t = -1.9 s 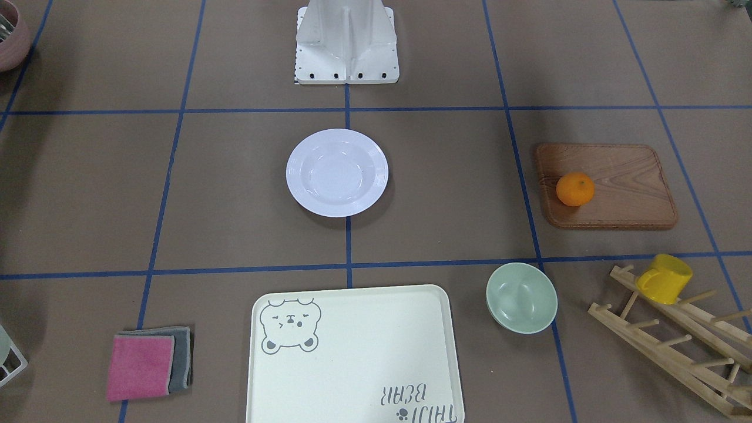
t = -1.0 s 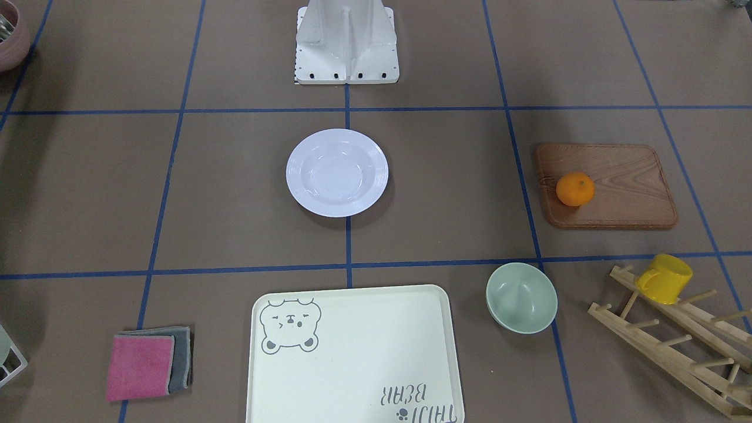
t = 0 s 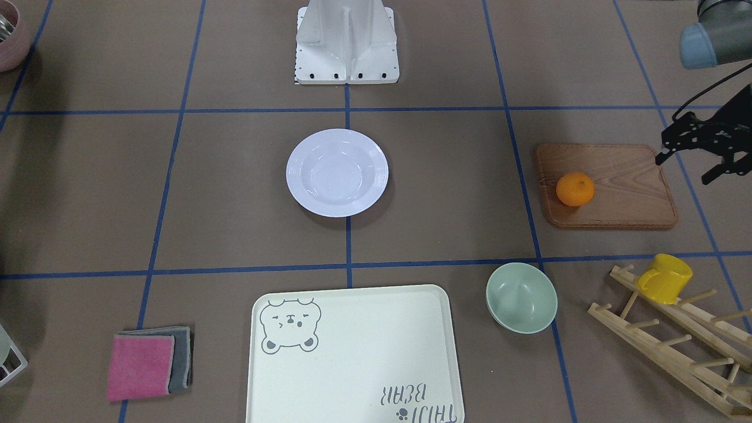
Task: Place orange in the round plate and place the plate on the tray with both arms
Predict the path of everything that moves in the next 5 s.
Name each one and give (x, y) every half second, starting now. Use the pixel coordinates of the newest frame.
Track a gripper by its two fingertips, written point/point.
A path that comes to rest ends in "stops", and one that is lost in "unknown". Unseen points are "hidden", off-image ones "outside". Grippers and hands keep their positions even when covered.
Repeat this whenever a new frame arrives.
orange: (576, 189) (576, 189) (576, 189) (573, 189) (545, 184) (462, 169) (375, 154) (357, 162) (346, 173) (342, 177) (342, 177)
robot's left gripper: (700, 181)/(657, 164) (624, 189)/(584, 177) (599, 192)/(560, 181) (595, 195)/(558, 185) (563, 191)/(531, 180) (469, 180)/(434, 170) (390, 158)/(356, 152) (354, 171)/(321, 168) (355, 177)/(316, 173) (402, 172)/(357, 163) (568, 200)/(518, 184)
robot's right gripper: outside outside outside outside outside (14, 168)/outside (54, 166)/(21, 172) (89, 165)/(62, 172) (123, 169)/(101, 176) (151, 164)/(139, 170) (188, 155)/(180, 163)

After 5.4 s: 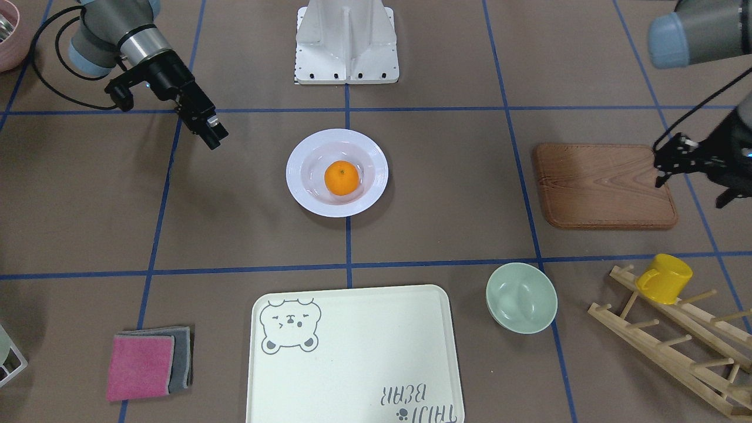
orange: (342, 177) (342, 177) (342, 177) (343, 179) (345, 187) (350, 200) (354, 213) (350, 241) (351, 287) (355, 335) (359, 383)
white round plate: (337, 173) (337, 173) (337, 173) (338, 173) (340, 179) (344, 189) (348, 198) (344, 224) (347, 268) (353, 314) (360, 360)
robot's left gripper: (714, 205)/(658, 186) outside outside outside outside outside outside outside outside stops
robot's right gripper: (225, 137)/(217, 147) (278, 108)/(270, 121) (297, 116)/(284, 124) (318, 136)/(302, 140) (327, 152)/(314, 153) (324, 162)/(322, 162) (320, 167)/(319, 167) (313, 187)/(313, 188) (307, 256)/(307, 256) (329, 314)/(329, 313) (345, 327)/(345, 325)

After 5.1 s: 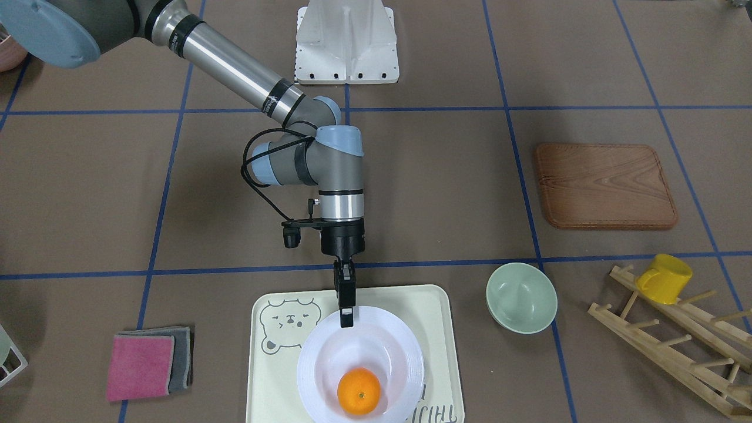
robot's right gripper: (347, 324)/(346, 320) (333, 279)/(315, 268) (241, 264)/(208, 249) (96, 249)/(52, 240) outside outside outside outside outside stops

